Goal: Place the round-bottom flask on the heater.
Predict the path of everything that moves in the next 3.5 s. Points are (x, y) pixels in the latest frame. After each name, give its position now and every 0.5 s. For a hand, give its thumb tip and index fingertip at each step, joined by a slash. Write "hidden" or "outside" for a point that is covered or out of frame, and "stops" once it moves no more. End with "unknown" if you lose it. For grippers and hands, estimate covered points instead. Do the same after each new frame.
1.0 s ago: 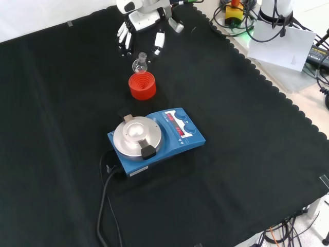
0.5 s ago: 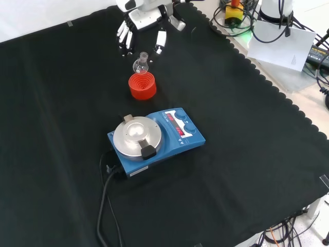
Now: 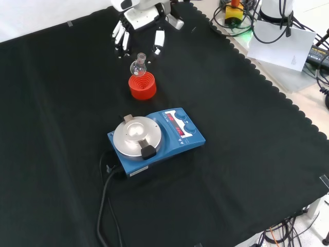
round-bottom glass flask: (139, 66) (131, 78) (137, 100) (141, 110) (140, 116) (139, 121) (137, 123) (136, 125)
five-fingered robot hand: (147, 62)/(132, 57) (141, 71)/(125, 69) (146, 92)/(130, 93) (149, 104)/(134, 104) (148, 110)/(132, 110) (147, 113)/(131, 115) (146, 115)/(130, 117) (144, 114)/(120, 120)

